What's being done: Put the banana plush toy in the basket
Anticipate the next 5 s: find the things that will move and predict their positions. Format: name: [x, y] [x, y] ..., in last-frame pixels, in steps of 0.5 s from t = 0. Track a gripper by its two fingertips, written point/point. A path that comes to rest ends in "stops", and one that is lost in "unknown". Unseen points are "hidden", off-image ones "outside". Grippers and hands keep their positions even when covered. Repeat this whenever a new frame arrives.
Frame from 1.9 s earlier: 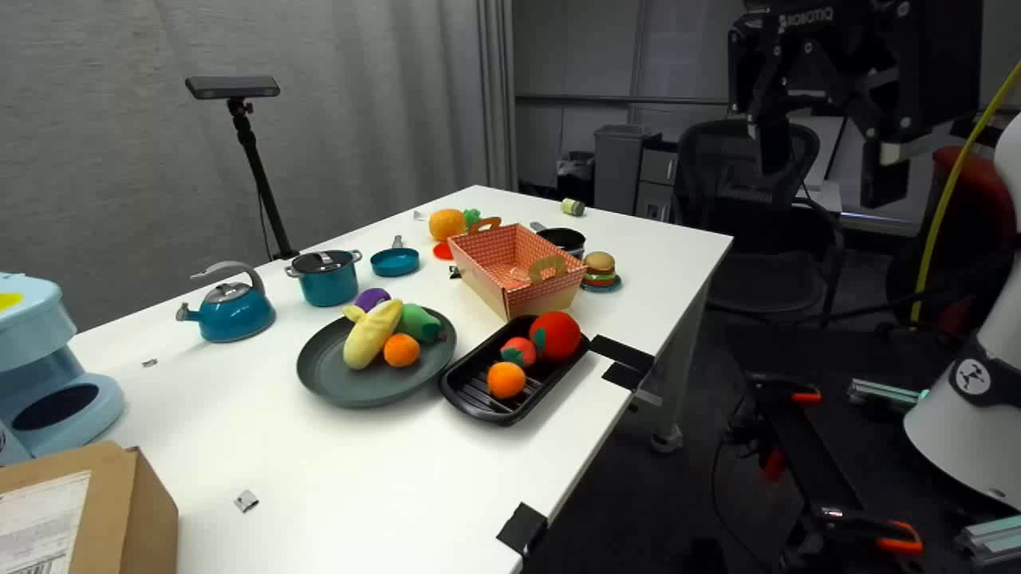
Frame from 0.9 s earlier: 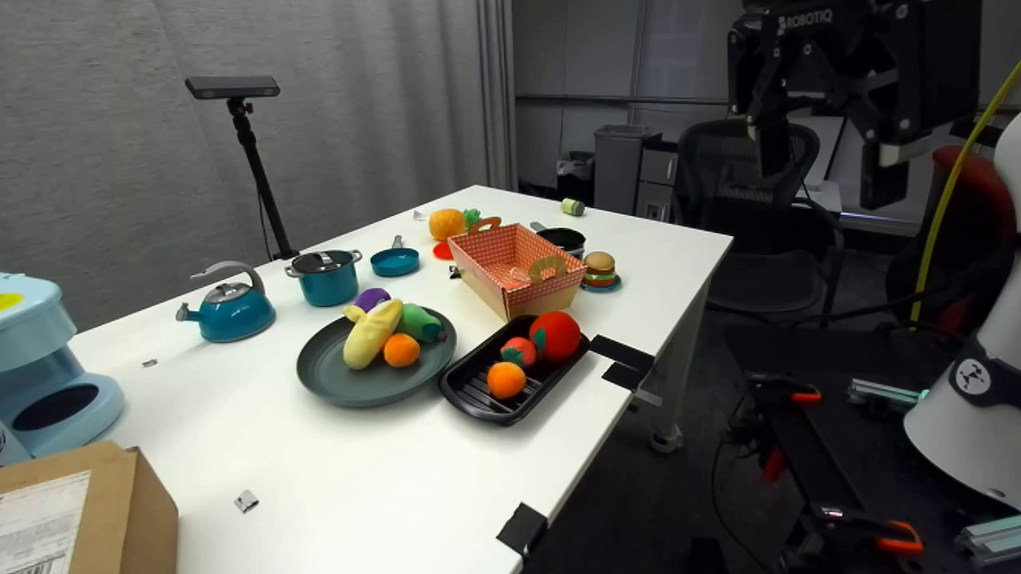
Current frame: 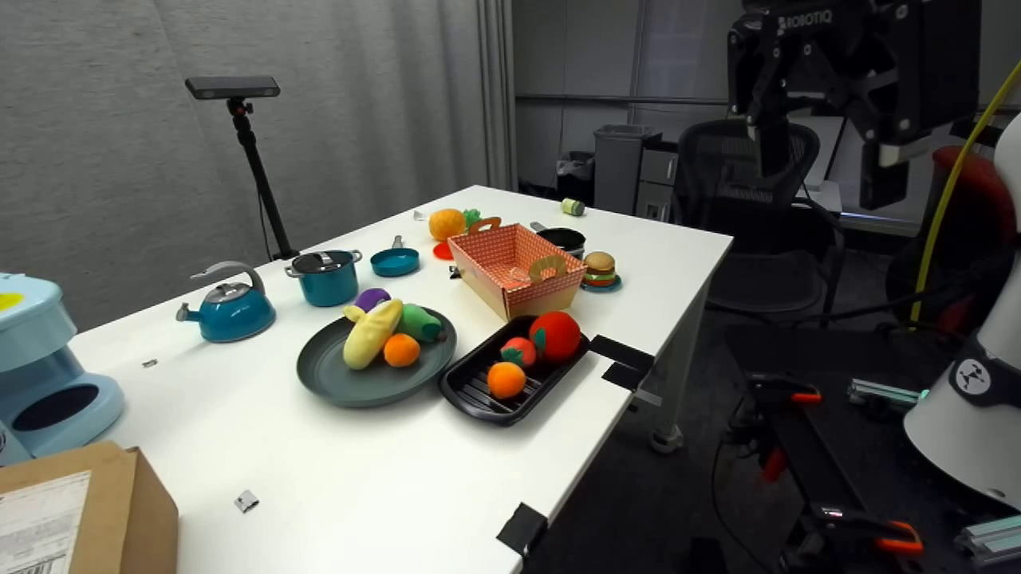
gripper: [776, 174]/[876, 204] [776, 174]/[876, 204] [743, 174]/[822, 206] [647, 176]/[679, 211] [548, 191]/[556, 230] [468, 193]/[457, 230] [446, 234]/[432, 271] [423, 244]/[408, 281] [411, 265]/[398, 301] [399, 292]/[391, 329] [394, 272]/[388, 307]

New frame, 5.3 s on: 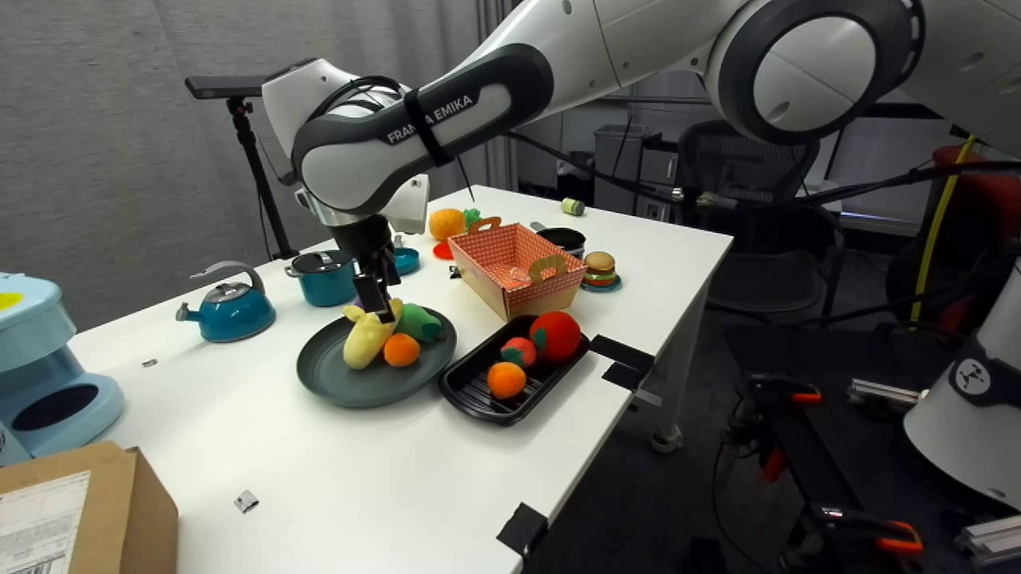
yellow banana plush toy: [370, 332] [369, 334] [367, 336] [363, 335] [355, 329] [319, 291] [290, 256] [283, 237] [299, 235] [348, 233] [408, 231]
purple plush fruit: [373, 305] [378, 307] [383, 309] [391, 310] stops
gripper: [396, 283]/[390, 318] [393, 300]/[389, 336] [399, 308]/[396, 333] [401, 322]/[400, 326] [394, 317]/[394, 318] [353, 276]/[353, 277] [328, 239]/[326, 240] [307, 236]/[305, 237] [310, 237]/[308, 237] [344, 232]/[341, 233] [410, 228]/[408, 229]

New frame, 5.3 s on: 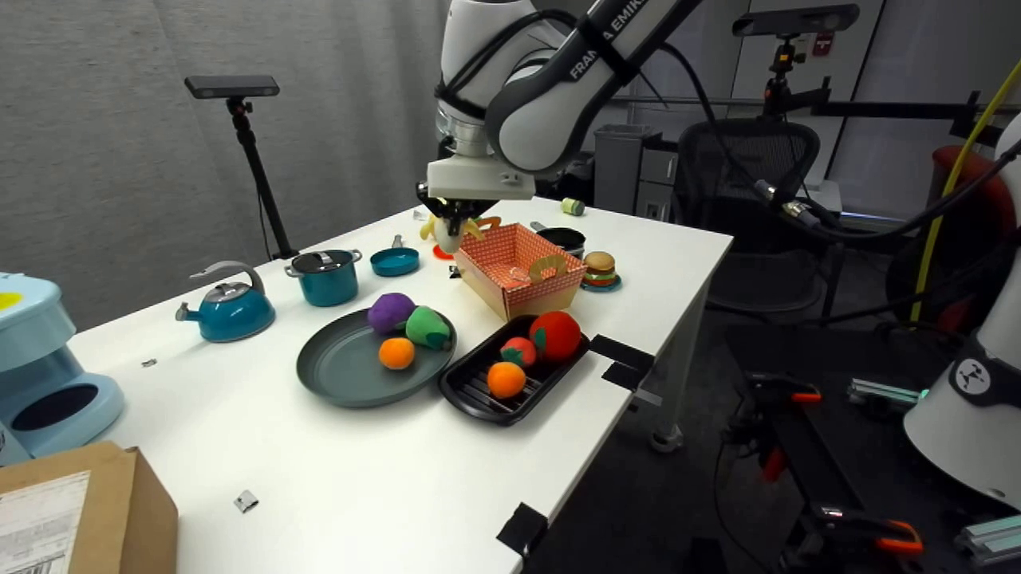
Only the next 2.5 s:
yellow banana plush toy: [448, 230] [482, 238] [504, 250] [510, 268] stops
gripper: [451, 231]/[449, 230] [483, 236]/[481, 236] [505, 247]/[503, 247] [523, 254]/[511, 251] [542, 253]/[501, 243] [547, 253]/[496, 241]

